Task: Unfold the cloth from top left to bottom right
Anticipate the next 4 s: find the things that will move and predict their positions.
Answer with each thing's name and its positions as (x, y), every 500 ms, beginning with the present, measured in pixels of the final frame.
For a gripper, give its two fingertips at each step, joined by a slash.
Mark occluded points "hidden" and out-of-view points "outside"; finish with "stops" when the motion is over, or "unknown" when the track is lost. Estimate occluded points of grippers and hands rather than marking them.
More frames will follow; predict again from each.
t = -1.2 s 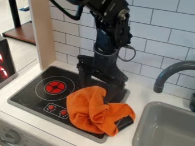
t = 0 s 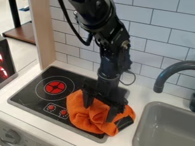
orange cloth: (98, 112) (98, 112) (97, 112) (94, 110) (85, 104) (76, 103) (72, 108) stops
black robot gripper: (86, 108)/(108, 122) (89, 114)/(98, 120) (87, 109)/(92, 112) (74, 91)/(79, 93) (46, 85)/(52, 87) (27, 102)/(33, 103) (20, 122)/(27, 123) (14, 117)/(31, 117) (8, 112)/(35, 111)

